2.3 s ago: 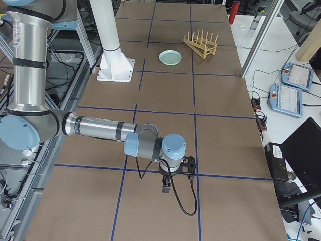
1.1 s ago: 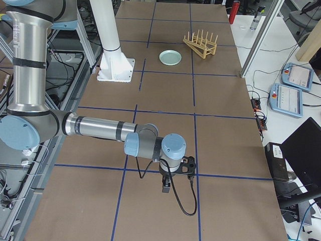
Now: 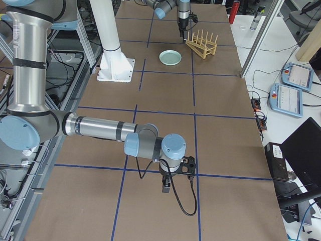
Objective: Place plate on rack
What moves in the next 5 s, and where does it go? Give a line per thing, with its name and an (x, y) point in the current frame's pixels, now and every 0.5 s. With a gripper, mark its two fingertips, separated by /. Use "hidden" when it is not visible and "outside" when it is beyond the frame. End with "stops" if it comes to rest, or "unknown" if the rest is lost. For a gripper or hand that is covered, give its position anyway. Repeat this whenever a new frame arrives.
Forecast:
pale green plate: (170, 58) (170, 58) (170, 58) (170, 58) (170, 57) (170, 57) (170, 57) (174, 53) (183, 43) (198, 28) (209, 20)
right gripper: (184, 42)/(181, 37) (182, 57)/(178, 52) (179, 62)/(176, 57) (175, 65)/(173, 61) (175, 65)/(173, 62) (174, 64)/(173, 62) (174, 64)/(173, 62) (178, 57)/(177, 55) (187, 42)/(186, 39) (202, 20)/(201, 18) (213, 10)/(213, 8)

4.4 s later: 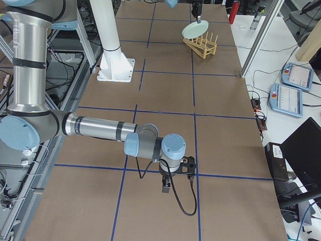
pale green plate: (195, 30) (207, 22) (214, 17) (214, 20) (213, 24) (212, 27) (210, 32) (208, 35) stops
right gripper: (199, 23)/(199, 21) (210, 12)/(210, 11) (217, 6)/(218, 5) (216, 10)/(217, 9) (215, 14)/(216, 12) (214, 18)/(215, 16) (211, 22)/(212, 20) (208, 25)/(210, 23) (203, 26)/(207, 22) (198, 22)/(202, 17) (192, 13)/(195, 7)

